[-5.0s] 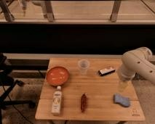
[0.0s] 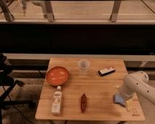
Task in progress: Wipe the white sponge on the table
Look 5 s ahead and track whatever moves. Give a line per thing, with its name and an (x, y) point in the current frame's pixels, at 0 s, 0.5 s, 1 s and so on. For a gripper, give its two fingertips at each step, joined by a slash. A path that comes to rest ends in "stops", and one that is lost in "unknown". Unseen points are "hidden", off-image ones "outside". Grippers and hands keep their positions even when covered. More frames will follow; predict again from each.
blue sponge: (122, 100) (122, 100) (122, 100) (122, 100) (122, 100) (122, 100) (122, 100) (122, 100) (122, 100) (123, 101) (126, 101)
robot's right gripper: (127, 107)/(114, 87) (127, 108)/(113, 89) (127, 109)/(112, 90) (126, 110)/(112, 91) (126, 110)/(111, 92) (125, 111)/(111, 93) (125, 112)/(110, 94) (124, 113)/(109, 95) (123, 113)/(109, 95) (125, 108)/(115, 92) (127, 107)/(118, 91)

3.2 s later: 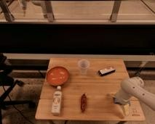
blue sponge: (122, 100) (122, 100) (122, 100) (124, 101) (127, 102) (129, 103) stops
robot's right gripper: (124, 112)/(110, 94) (124, 113)/(109, 95) (123, 111)/(111, 96) (126, 107)/(116, 91) (127, 107)/(119, 91) (129, 107)/(123, 92) (126, 103)/(124, 97) (125, 100)/(125, 99) stops

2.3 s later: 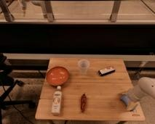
robot's right gripper: (128, 108)/(121, 91) (127, 105)/(123, 95) (125, 100)/(125, 99) (125, 101)/(125, 100) (125, 101)/(125, 100) (125, 101)/(125, 100) (126, 101)/(125, 100) (125, 101)/(125, 100) (125, 101)/(125, 100) (125, 101)/(125, 100) (122, 101)/(121, 100)

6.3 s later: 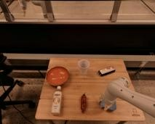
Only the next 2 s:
blue sponge: (108, 105) (105, 100) (103, 94) (100, 89) (108, 86)
robot's right gripper: (101, 103)/(101, 102) (96, 101)/(95, 100) (94, 96)/(93, 95) (94, 88)/(93, 87) (102, 83)/(102, 82)

